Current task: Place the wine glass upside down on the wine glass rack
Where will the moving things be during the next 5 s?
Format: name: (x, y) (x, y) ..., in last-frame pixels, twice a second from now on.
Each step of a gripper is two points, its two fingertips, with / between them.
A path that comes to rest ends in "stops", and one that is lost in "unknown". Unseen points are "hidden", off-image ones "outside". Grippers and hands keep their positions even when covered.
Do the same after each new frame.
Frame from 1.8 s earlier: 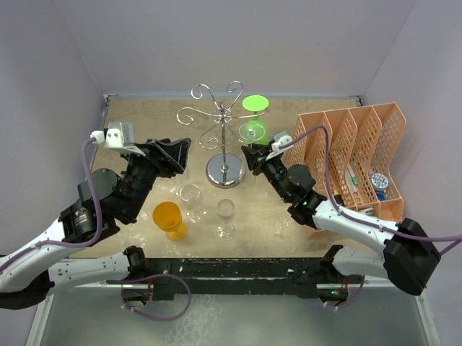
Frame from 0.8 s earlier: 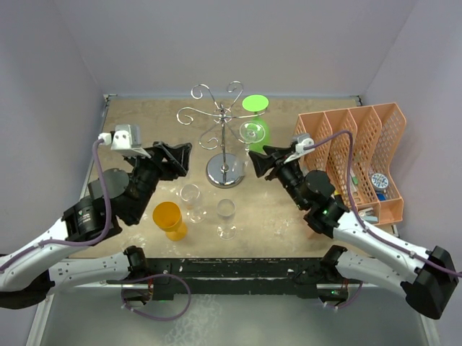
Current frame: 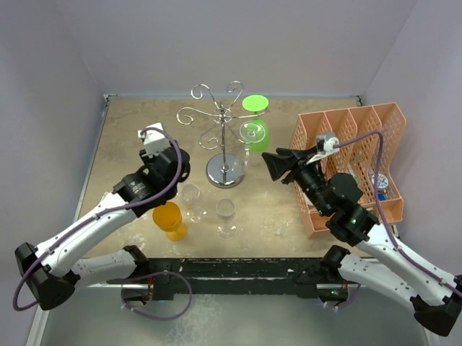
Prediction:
clear wine glass: (181, 177) (181, 177) (183, 177) (184, 177) (181, 176) (170, 171) (157, 164) (134, 139) (114, 116) (153, 115) (175, 117)
robot's left gripper: (163, 161)/(178, 156) (158, 165)/(167, 161) (158, 165)/(168, 161) (165, 166)/(176, 163) (171, 172)/(176, 172) (163, 173)/(165, 173) (137, 161)/(138, 161) (96, 151)/(97, 149) (94, 130)/(95, 129) (132, 123)/(133, 123) (155, 119)/(156, 119)
robot's right gripper: (264, 152)/(276, 148) (266, 149)/(278, 143) (268, 150)/(280, 143) (269, 150)/(281, 143) (269, 150)/(280, 144) (268, 150)/(280, 144) (251, 142)/(260, 134) (194, 140)/(201, 134) (168, 134)/(175, 132) (181, 125)/(184, 127) (194, 111)/(194, 117)

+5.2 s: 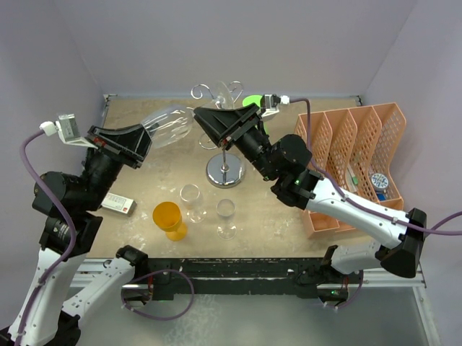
clear wine glass: (182, 118) (193, 120) (205, 123) (216, 125) (208, 152) (192, 163) (183, 166) (182, 164) (177, 160) (175, 152) (175, 146)
robot's left gripper: (156, 120)/(157, 120) (163, 122)/(164, 123) (160, 128)/(167, 131) (149, 145)/(163, 154) (162, 127)/(173, 135) (192, 128)/(198, 135) (189, 132)/(192, 137) (180, 134)/(184, 139) (178, 138)/(184, 146) (158, 124)/(162, 126) (165, 124)/(168, 119)
robot's right gripper: (196, 109)/(196, 114) (198, 106)/(197, 109) (201, 108)/(201, 108) (227, 111)/(228, 111) (215, 143)/(215, 142) (192, 154)/(192, 153) (181, 153)/(181, 152) (179, 151)/(180, 150) (175, 152)/(176, 151) (172, 144)/(172, 143) (169, 140)/(170, 139)

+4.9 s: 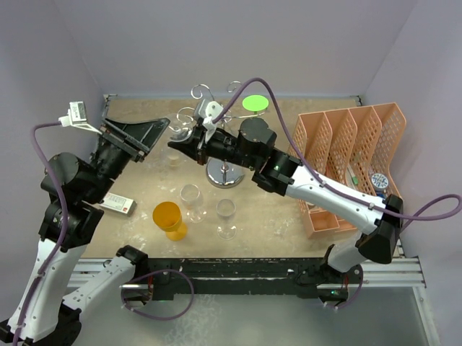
clear wine glass: (175, 146) (175, 146) (168, 143) (160, 142) (174, 142) (193, 137) (196, 132) (189, 128) (182, 126) (181, 131) (184, 135)
robot's left gripper: (165, 123)/(167, 118) (166, 127)/(167, 125) (166, 127)/(166, 126) (141, 123)/(141, 122) (170, 128)/(170, 127) (189, 121)/(189, 121) (191, 112)/(192, 112) (185, 107)/(185, 106) (178, 105)/(178, 105) (176, 109)/(176, 109) (179, 116)/(180, 116)
robot's right gripper: (169, 141)/(170, 140) (169, 140)/(169, 140) (171, 145)/(174, 138) (193, 152)/(203, 131) (226, 161)/(236, 140) (231, 160)/(242, 139) (233, 159)/(243, 139) (236, 160)/(246, 139) stops

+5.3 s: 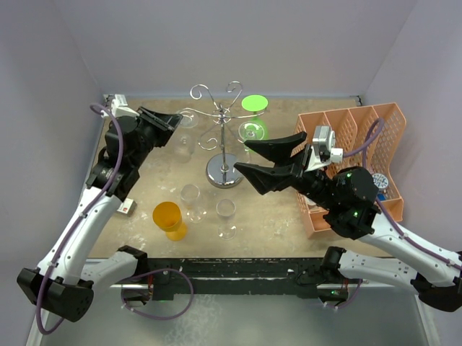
clear champagne flute: (226, 218) (226, 218) (226, 218) (226, 218) (227, 217) (229, 215) (227, 209) (219, 191) (214, 172) (201, 159) (186, 154)
robot's left gripper: (178, 119)/(180, 116) (171, 131)/(178, 121) (158, 140)/(168, 130) (147, 162)/(159, 154) (141, 162)/(153, 154) (132, 164)/(144, 156) (135, 165)/(147, 158) (147, 165)/(158, 158) (145, 162)/(154, 154) (136, 165)/(145, 153) (138, 163)/(145, 149)
robot's right gripper: (236, 162)/(245, 142) (229, 157)/(239, 143) (234, 170)/(246, 160) (228, 201)/(236, 195) (229, 204)/(237, 199) (232, 204)/(236, 202) (236, 198)/(237, 197) (226, 179)/(227, 178) (225, 159)/(227, 158) (218, 147)/(220, 145) (198, 144)/(199, 143)

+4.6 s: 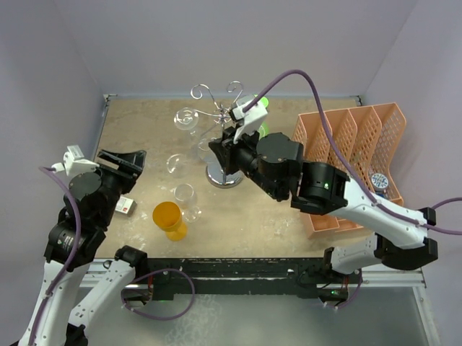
clear champagne flute: (196, 154) (182, 154) (175, 152) (169, 150) (163, 149) (160, 148) (156, 147) (154, 147) (161, 152) (172, 162) (172, 159)
robot's left gripper: (135, 164)/(143, 151) (129, 164)/(136, 150) (118, 167)/(117, 152) (142, 156)/(137, 140) (145, 150)/(136, 135) (148, 152)/(139, 138) (140, 132)/(139, 131) (137, 131)/(136, 130) (148, 128)/(148, 127) (174, 133)/(175, 133) (180, 138)/(182, 140)
robot's right gripper: (211, 141)/(212, 141) (194, 142)/(195, 141) (179, 138)/(179, 138) (176, 135)/(177, 134) (178, 138)/(179, 137) (176, 134)/(177, 133) (182, 145)/(182, 145) (193, 150)/(206, 143) (201, 163)/(215, 152) (195, 160)/(208, 150) (193, 133)/(204, 132)

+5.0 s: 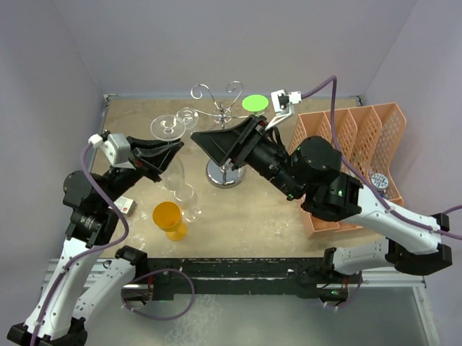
clear champagne flute: (172, 159) (173, 155) (162, 136) (160, 122) (156, 111) (157, 108) (169, 110) (185, 116) (190, 120) stops
robot's left gripper: (180, 138)/(182, 140) (181, 135)/(182, 137) (167, 112)/(169, 112) (160, 98)/(163, 98) (161, 88)/(163, 89) (171, 84)/(173, 85) (178, 91)/(179, 92) (189, 98)/(190, 99) (199, 105)/(200, 106) (202, 104)/(203, 105) (198, 104)/(199, 105)
robot's right gripper: (193, 133)/(204, 132) (188, 139)/(201, 138) (207, 127)/(220, 124) (235, 135)/(246, 131) (243, 136)/(257, 134) (262, 134)/(275, 133) (240, 141)/(253, 139) (248, 136)/(259, 135) (248, 135)/(259, 135) (248, 135)/(259, 135) (241, 138)/(253, 137)

